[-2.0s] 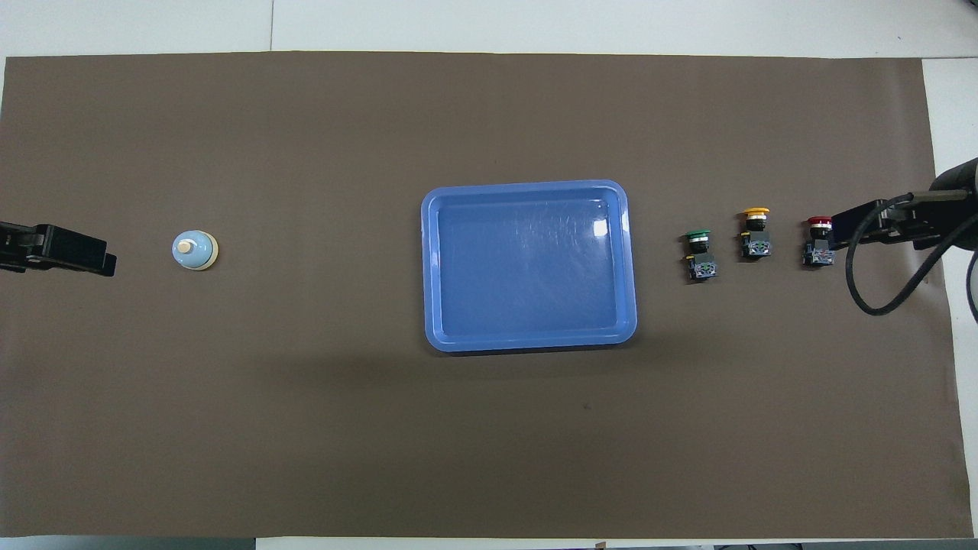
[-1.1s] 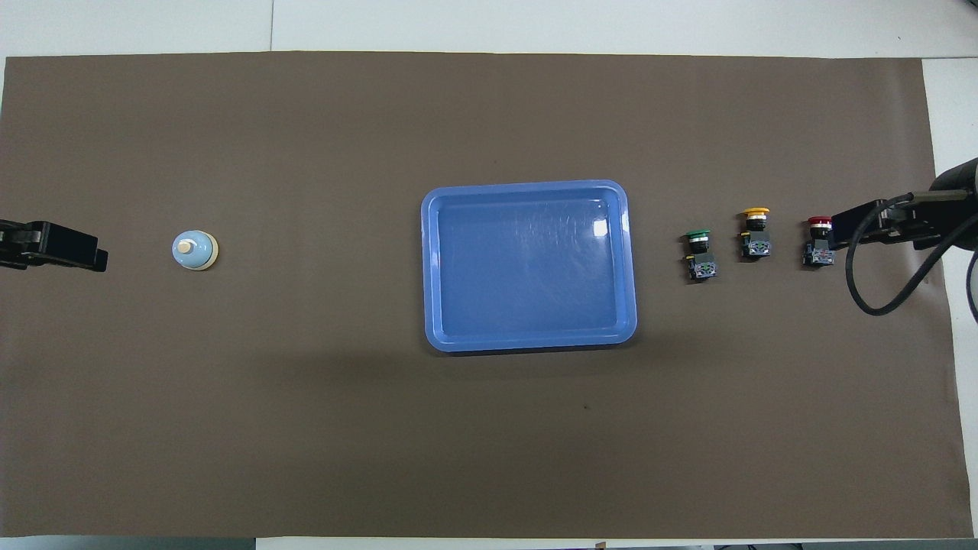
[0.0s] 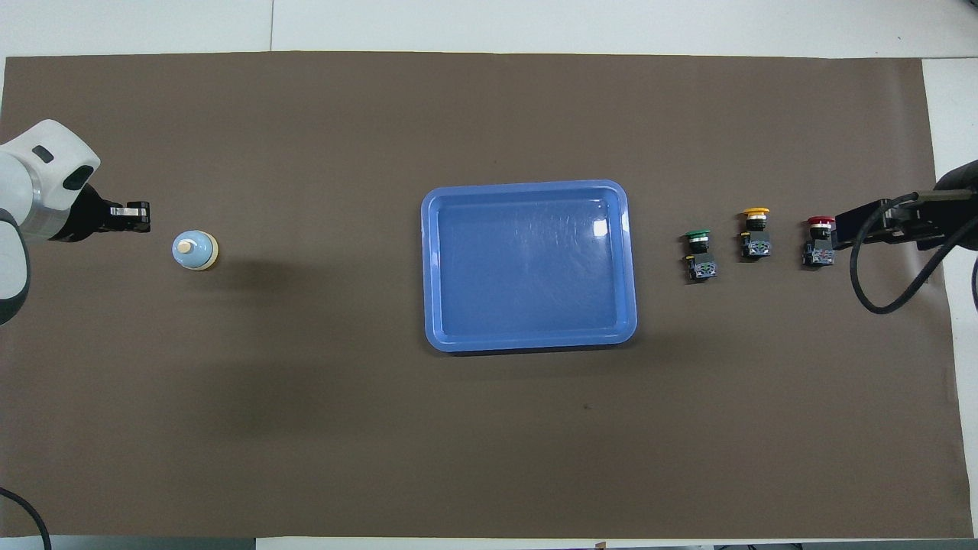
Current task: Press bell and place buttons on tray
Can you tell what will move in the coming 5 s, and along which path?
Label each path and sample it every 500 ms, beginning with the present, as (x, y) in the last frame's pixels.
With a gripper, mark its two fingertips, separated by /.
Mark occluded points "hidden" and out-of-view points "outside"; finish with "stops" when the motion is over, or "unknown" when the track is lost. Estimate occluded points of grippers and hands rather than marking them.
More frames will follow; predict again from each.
red push button: (819, 243) (819, 243) (819, 243) (819, 243) (819, 243) (819, 243) (819, 243) (819, 243) (815, 232) (723, 229) (608, 232)
robot's left gripper: (132, 219)/(131, 219) (160, 238)/(159, 238) (174, 246)/(172, 246) (170, 233)/(142, 235) (118, 239)/(45, 242) (86, 275)/(5, 277) (99, 275)/(18, 275) (116, 265)/(32, 263) stops
robot's right gripper: (921, 240)/(840, 240) (953, 243)/(871, 239) (970, 250)/(889, 242) outside/(912, 233) (923, 214)/(860, 206) (885, 233)/(828, 231) (866, 242)/(812, 247) (853, 249)/(802, 254) (837, 246)/(814, 249) (738, 222)/(713, 224) (615, 250)/(590, 250)

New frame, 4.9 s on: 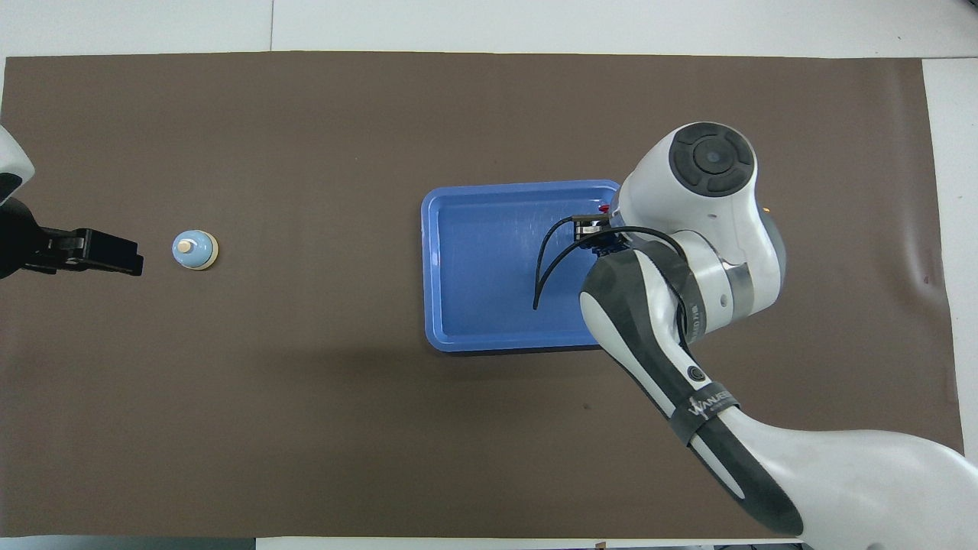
red push button: (608, 232) hidden hidden (585, 264) (585, 264) (585, 264) (585, 264) (585, 264) (585, 264) hidden hidden
yellow push button: (755, 234) (755, 234) (755, 234) hidden (755, 234) (755, 234) (755, 234) (759, 233) (727, 225) (612, 239) hidden
robot's right gripper: (624, 247)/(599, 246) (611, 255)/(587, 255) (600, 273)/(577, 274) (632, 261)/(577, 262) (767, 226)/(708, 228) (794, 234)/(738, 235) (796, 238)/(742, 238) (779, 244)/(744, 244) (751, 241)/(728, 242) (623, 251)/(598, 253) (552, 269)/(528, 271)

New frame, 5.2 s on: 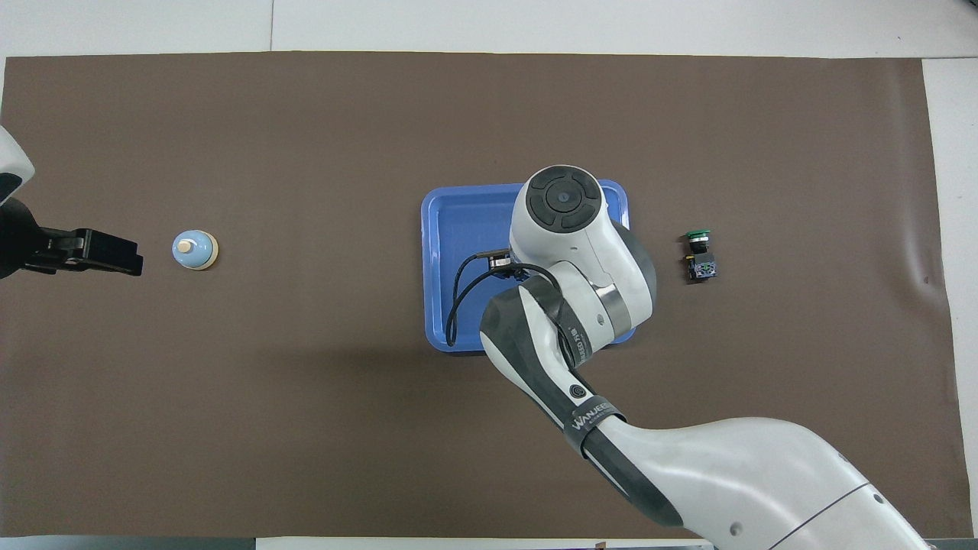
green push button: (700, 255) (700, 255) hidden hidden (700, 255) (700, 255) (700, 255) (660, 249) (562, 240) hidden hidden
robot's right gripper: (545, 272)/(521, 274) (546, 272)/(522, 274) (606, 246)/(548, 248) (744, 214)/(684, 216) (736, 239)/(682, 243) (729, 261)/(679, 259) (712, 264)/(689, 263) (674, 256)/(650, 257) (557, 253)/(532, 253) (503, 258)/(479, 258) (498, 270)/(475, 270)

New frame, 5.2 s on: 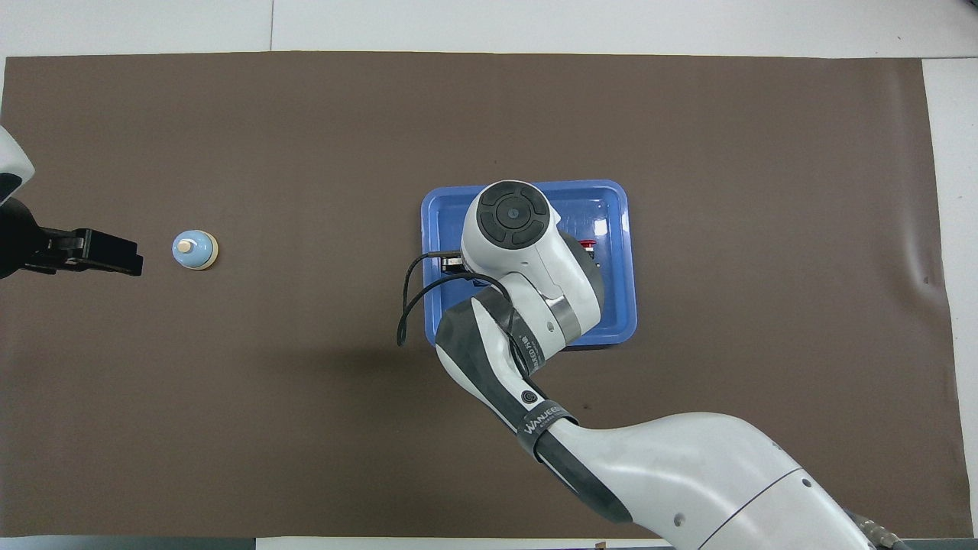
robot's right gripper: (497, 273)/(474, 273) (500, 279)/(467, 279) (532, 254)/(474, 251) (650, 213)/(585, 214) (747, 210)/(682, 217) (835, 241)/(764, 249) (877, 253)/(802, 259) (910, 250)/(831, 254) (934, 256)/(851, 260) (937, 257)/(853, 262) (949, 260)/(864, 263)

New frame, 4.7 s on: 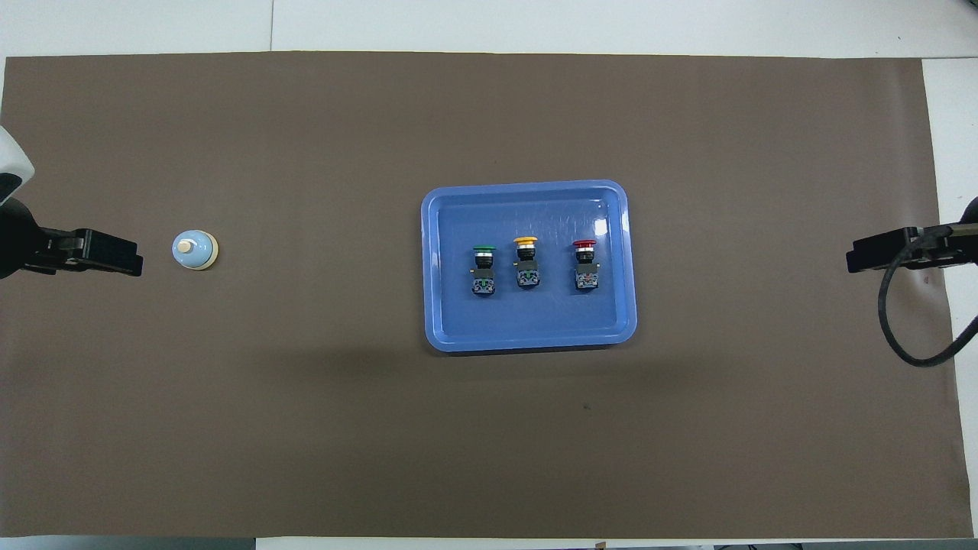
robot's left gripper: (121, 264)/(37, 263) (119, 277)/(65, 277) (100, 269)/(99, 269) (134, 245)/(134, 245) (159, 240)/(158, 240) (165, 239)/(164, 239) (138, 224)/(134, 224) (96, 252)/(26, 252) (120, 275)/(40, 273) (97, 281)/(15, 282) (125, 283)/(42, 280)

